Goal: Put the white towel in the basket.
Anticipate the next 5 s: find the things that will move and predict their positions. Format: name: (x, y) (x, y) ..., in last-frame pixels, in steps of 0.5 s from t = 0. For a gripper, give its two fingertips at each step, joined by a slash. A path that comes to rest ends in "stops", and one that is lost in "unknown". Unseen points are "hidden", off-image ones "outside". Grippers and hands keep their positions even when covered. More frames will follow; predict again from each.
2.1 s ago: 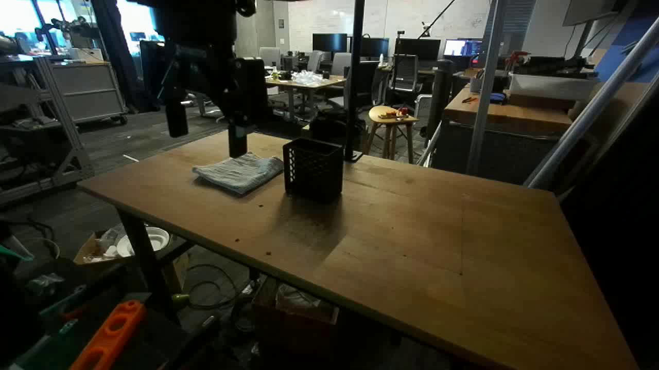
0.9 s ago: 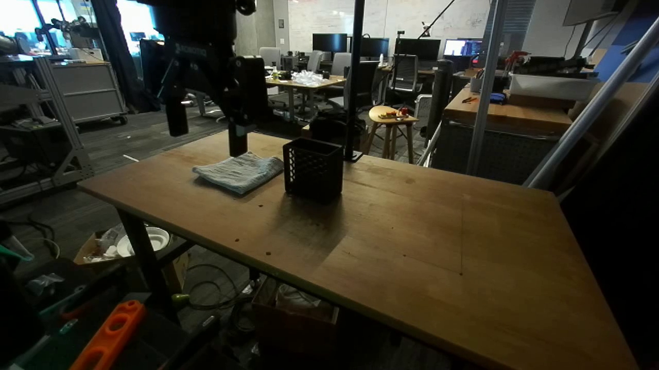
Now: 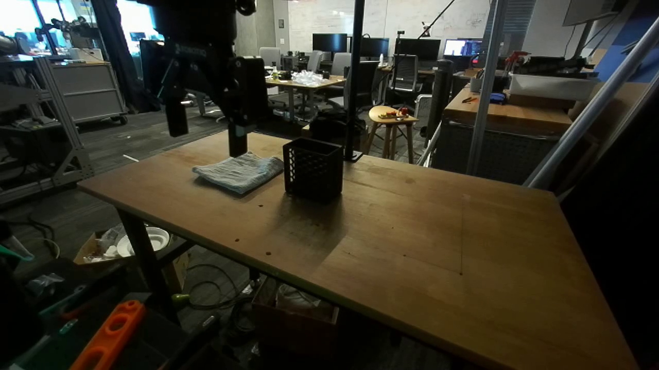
gripper: (238, 157)/(182, 139) (252, 137)/(200, 127) (261, 113)/(218, 112) (253, 104)/(216, 109) (263, 110)/(230, 116) (268, 123)/(237, 128) (263, 135)/(233, 139) (258, 146)/(228, 150) (255, 160)/(226, 163) (254, 172)/(224, 175) (248, 176)/(223, 178)

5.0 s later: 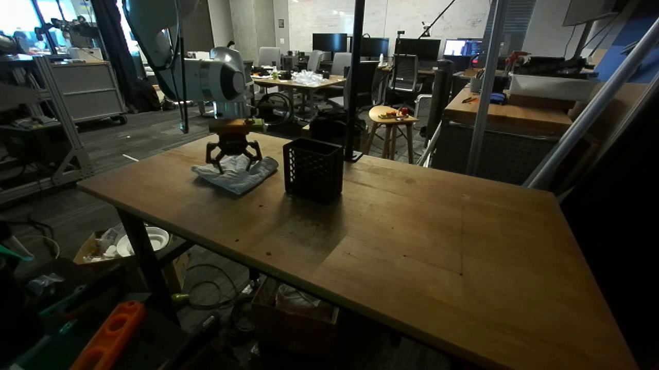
white towel: (236, 174) (236, 174) (244, 173) (265, 160) (281, 134) (296, 122) (302, 133) (310, 146) stops
gripper: (248, 176)/(223, 178) (239, 179)/(230, 179) (242, 179)/(241, 179) (264, 164)/(263, 164) (283, 136)/(282, 136) (302, 122)/(301, 122) (304, 137)/(303, 137) (315, 157)/(314, 157) (320, 161)/(319, 161) (318, 159)/(316, 159) (319, 162)/(300, 158)

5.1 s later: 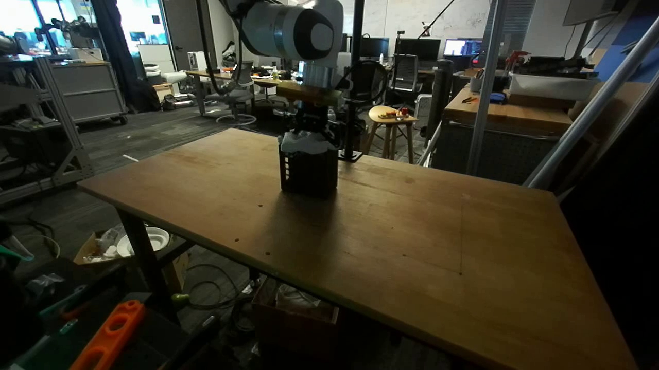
white towel: (308, 148) (300, 147) (285, 145) (281, 143) (282, 142) (283, 140) (285, 140) (285, 140) (284, 142) (281, 148) (279, 150)
black perforated basket: (308, 166) (300, 165) (285, 163) (280, 162) stops
gripper: (318, 162)/(297, 158) (313, 161)/(285, 156) (295, 157)/(285, 156) (287, 154)/(284, 154) (294, 153)/(273, 152) (298, 139)/(282, 139) (306, 122)/(285, 123) (292, 126)/(291, 126) (285, 140)/(285, 140) (276, 159)/(276, 159) (274, 168)/(274, 168)

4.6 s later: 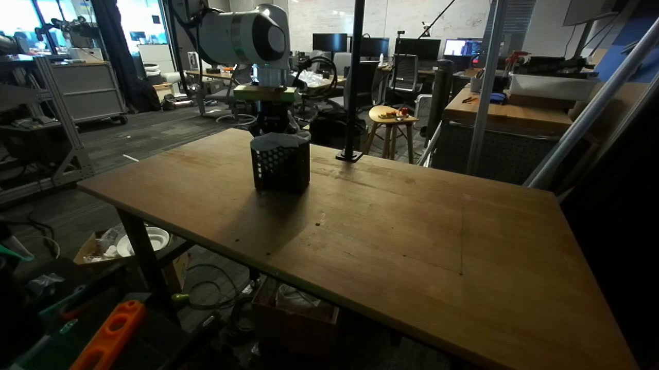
gripper: (275, 163)/(275, 163) (274, 168)/(274, 168) (273, 171)/(272, 171) (271, 172)/(270, 172) (271, 171)/(271, 171) (278, 159)/(277, 159) (286, 138)/(286, 138) (295, 116)/(295, 117) (295, 112)/(295, 113) (288, 112)/(288, 112) (286, 120)/(286, 120)

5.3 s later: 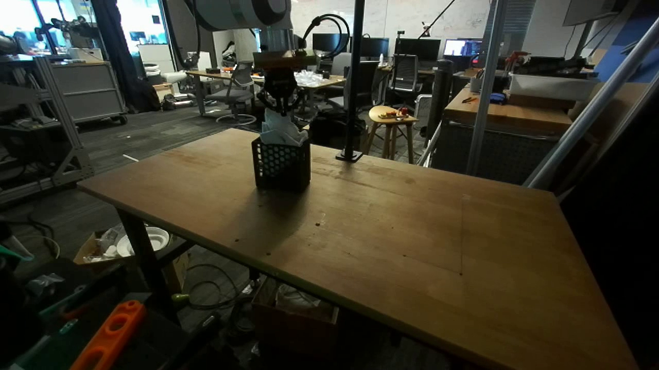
white towel: (282, 140) (282, 147) (281, 153) (280, 158) stops
gripper: (286, 127)/(286, 127) (284, 141)/(283, 141) (276, 151)/(276, 151) (274, 162)/(273, 162) (276, 174)/(276, 174) (276, 174)/(276, 174) (278, 167)/(278, 167) (292, 140)/(291, 140) (291, 138)/(291, 138) (281, 144)/(281, 144) (277, 145)/(277, 145)

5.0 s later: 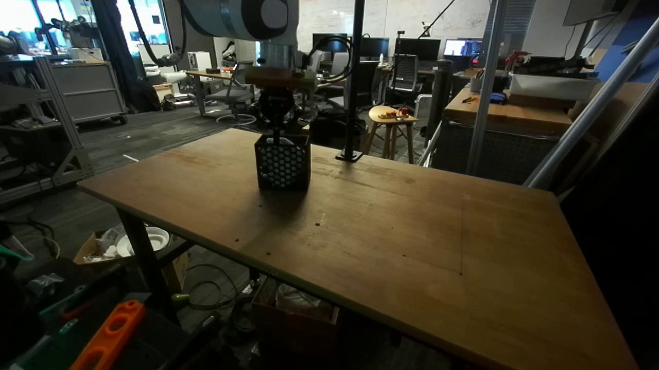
gripper: (277, 145)/(277, 145) (277, 144)/(277, 144) (280, 142)/(280, 142) (283, 141)/(283, 141) (285, 140)/(284, 140) (286, 136)/(286, 136) (285, 135)/(284, 135) (284, 140)/(284, 140) (283, 152)/(283, 152) (283, 162)/(283, 162) (282, 165)/(282, 165)

